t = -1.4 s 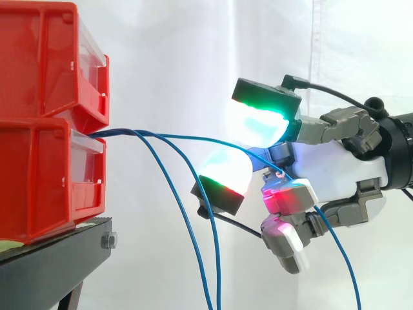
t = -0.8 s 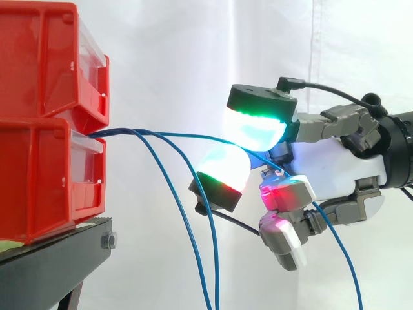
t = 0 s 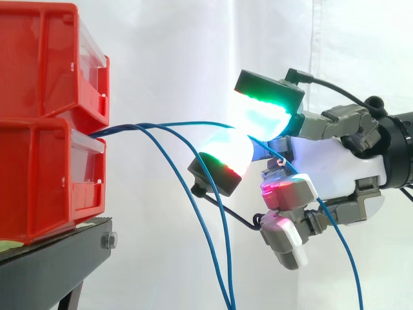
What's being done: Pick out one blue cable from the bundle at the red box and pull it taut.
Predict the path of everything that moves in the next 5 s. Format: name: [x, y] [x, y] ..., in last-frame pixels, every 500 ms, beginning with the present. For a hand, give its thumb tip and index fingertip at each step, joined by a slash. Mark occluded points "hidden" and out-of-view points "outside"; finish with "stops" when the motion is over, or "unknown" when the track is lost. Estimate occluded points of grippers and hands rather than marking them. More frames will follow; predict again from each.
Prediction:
blue cable: [264, 146] [271, 147] [278, 147] [285, 149] [292, 157] [284, 145] [277, 125] [274, 119] stops
robot hand with glowing fingertips: [253, 132]/[237, 137] [264, 136]/[250, 141] [275, 140]/[262, 145] [288, 146]/[276, 151] [306, 158]/[294, 164] [301, 149]/[288, 153] [293, 130]/[278, 132] [290, 125]/[276, 127] stops

